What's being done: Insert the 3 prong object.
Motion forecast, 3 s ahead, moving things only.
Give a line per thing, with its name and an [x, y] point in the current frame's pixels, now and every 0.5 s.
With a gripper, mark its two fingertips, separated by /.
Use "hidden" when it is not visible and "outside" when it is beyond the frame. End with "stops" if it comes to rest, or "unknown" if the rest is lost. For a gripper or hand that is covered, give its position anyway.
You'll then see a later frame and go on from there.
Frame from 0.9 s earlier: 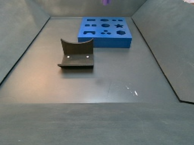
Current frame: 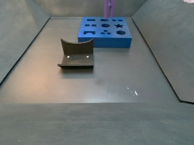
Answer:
purple three-prong peg: [109, 8] [108, 11] [108, 14] [107, 16] [106, 17] [105, 20] [105, 21]
robot gripper: outside outside [105, 0]/[117, 2] [103, 0]/[115, 3] [102, 4]/[114, 8] [102, 10]/[113, 14] [101, 13]/[112, 17]

